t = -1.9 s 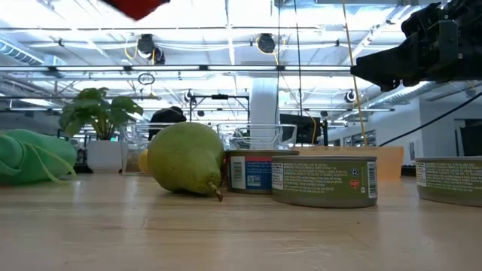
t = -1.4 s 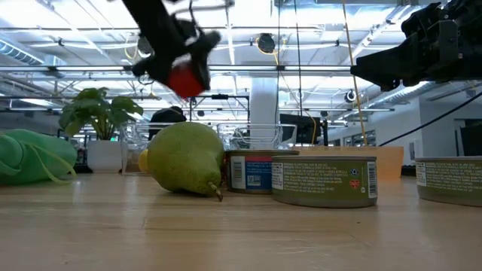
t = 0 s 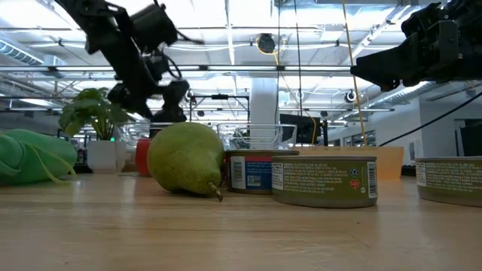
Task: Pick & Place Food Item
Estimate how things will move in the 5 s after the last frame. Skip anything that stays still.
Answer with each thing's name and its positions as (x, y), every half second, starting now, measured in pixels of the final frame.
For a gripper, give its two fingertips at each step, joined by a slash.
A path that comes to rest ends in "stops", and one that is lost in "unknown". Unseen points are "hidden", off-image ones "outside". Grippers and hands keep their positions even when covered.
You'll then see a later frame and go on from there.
robot's left gripper: (156, 118)/(181, 118) (173, 77)/(188, 60) (157, 30)/(154, 3) (135, 42)/(124, 13) (125, 52)/(111, 25) (123, 58)/(109, 33) (123, 57)/(108, 32) (123, 61)/(108, 37) (123, 62)/(108, 32) (124, 69)/(115, 37) (126, 46)/(111, 6)

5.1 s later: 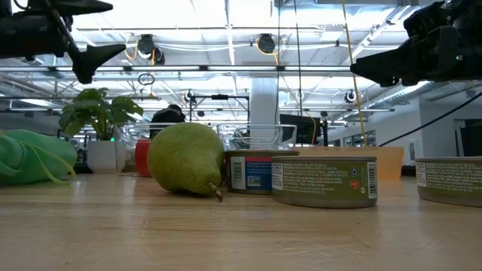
green pear: (186, 159) (186, 159) (186, 159) (177, 156) (107, 148) (111, 141) (218, 135) stops
robot's left gripper: (126, 45)/(111, 5) (162, 81)/(164, 48) (216, 126)/(237, 112) (188, 170)/(216, 166) (184, 175)/(207, 172) (187, 157)/(206, 156) (168, 164)/(183, 163) (155, 160)/(164, 167) (165, 180)/(167, 196) (182, 183)/(184, 188) (184, 183)/(187, 185)

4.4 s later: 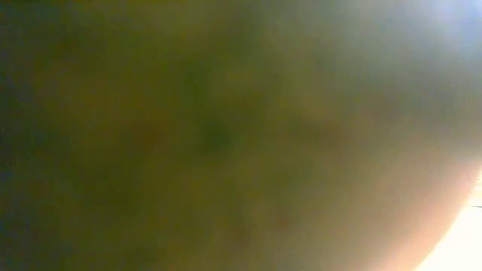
robot's left gripper: (182, 182)/(183, 188) (184, 183)/(187, 185) (194, 173)/(194, 174) (198, 90)/(198, 90) (173, 64)/(174, 64) (162, 87)/(163, 87) (163, 114)/(164, 114) (160, 121)/(161, 121) (165, 130)/(167, 129) (157, 131)/(170, 131) (154, 120)/(169, 118)

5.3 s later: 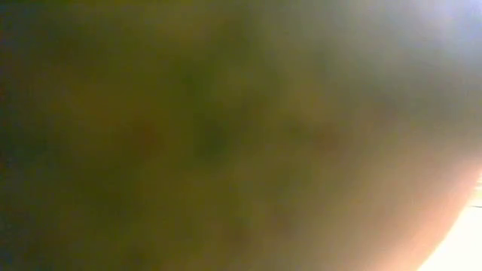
robot's left gripper: (155, 113)/(170, 111) (167, 110)/(182, 105) (171, 131)/(183, 129) (176, 130)/(188, 127) (174, 141)/(186, 138) (175, 117)/(185, 113) (172, 118)/(173, 117) (166, 142)/(166, 142) (181, 99)/(182, 98) (170, 26)/(170, 24) (142, 55)/(142, 53)

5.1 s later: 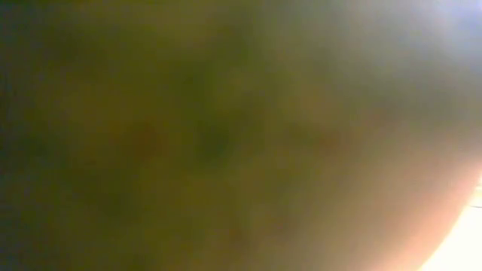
green pear: (220, 138) (220, 138) (220, 138) (220, 138) (220, 138) (221, 139) (223, 141) (224, 142) (161, 143) (4, 147) (84, 157)
robot's left gripper: (138, 54)/(137, 52) (113, 46)/(111, 44) (96, 28)/(93, 26) (107, 52)/(104, 49) (116, 62)/(114, 59) stops
robot's right gripper: (359, 79)/(352, 82) (359, 79)/(352, 82) (359, 79)/(352, 82) (361, 60)/(353, 70) (365, 35)/(355, 56) outside outside outside outside/(192, 48) (137, 96)/(170, 85) outside

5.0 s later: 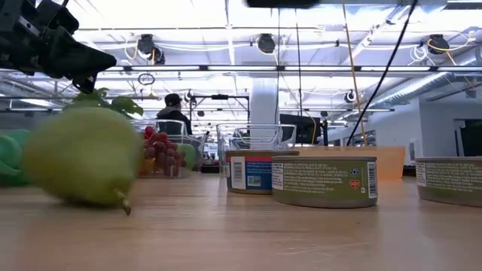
green pear: (84, 157) (217, 161) (209, 160) (214, 160) (219, 159) (221, 159) (216, 161) (221, 159) (220, 159) (213, 161) (215, 160)
robot's left gripper: (116, 60)/(114, 58) (116, 60)/(114, 58) (116, 60)/(114, 58) (116, 60)/(114, 58) (116, 60)/(114, 58) (117, 48)/(115, 45) (117, 29)/(115, 26) (116, 26)/(114, 23) (124, 55)/(123, 52) (150, 76)/(150, 63) (193, 68)/(192, 33)
robot's right gripper: outside outside/(345, 18) (392, 0)/(367, 37) (401, 15)/(376, 47) (392, 38)/(377, 66) (398, 41)/(382, 61) (398, 65)/(390, 73) stops

